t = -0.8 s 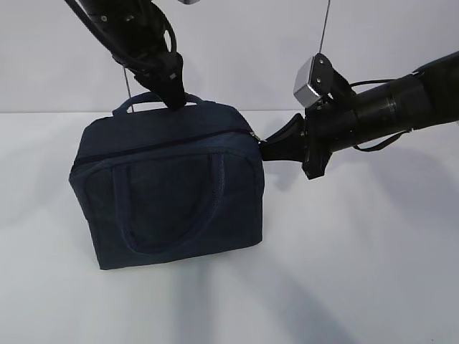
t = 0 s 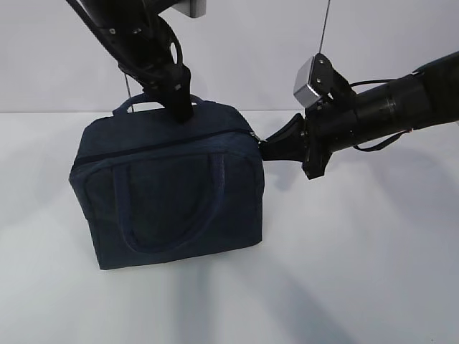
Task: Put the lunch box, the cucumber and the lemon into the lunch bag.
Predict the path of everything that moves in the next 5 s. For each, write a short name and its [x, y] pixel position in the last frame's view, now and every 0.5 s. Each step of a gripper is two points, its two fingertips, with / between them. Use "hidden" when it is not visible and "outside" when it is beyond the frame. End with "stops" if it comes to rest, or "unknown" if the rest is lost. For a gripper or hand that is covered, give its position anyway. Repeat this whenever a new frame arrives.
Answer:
robot's left gripper: [164, 101]/[183, 118] [173, 113]/[179, 119] [176, 116]/[177, 116] [174, 116]/[174, 116] [174, 116]/[174, 116] [174, 112]/[174, 112] [174, 112]/[175, 112] [176, 113]/[177, 113] [176, 113]/[177, 113] [174, 112]/[174, 112] [163, 106]/[176, 116]
robot's right gripper: [261, 152]/[261, 152] [262, 152]/[262, 152] [272, 159]/[272, 159] [274, 153]/[274, 153] [285, 168]/[285, 168] [285, 192]/[285, 192] [285, 192]/[285, 192] [289, 198]/[289, 198] [288, 200]/[288, 200] [285, 200]/[296, 190] [310, 177]/[324, 167]

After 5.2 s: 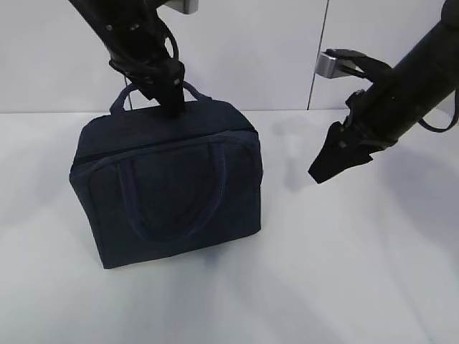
robot's left gripper: [156, 96]/[176, 111] [131, 48]/[159, 56] [61, 37]/[95, 42] outside/[4, 49] outside outside stops
robot's right gripper: [314, 177]/[328, 168] [340, 154]/[360, 147] [400, 97]/[428, 92] outside outside stops

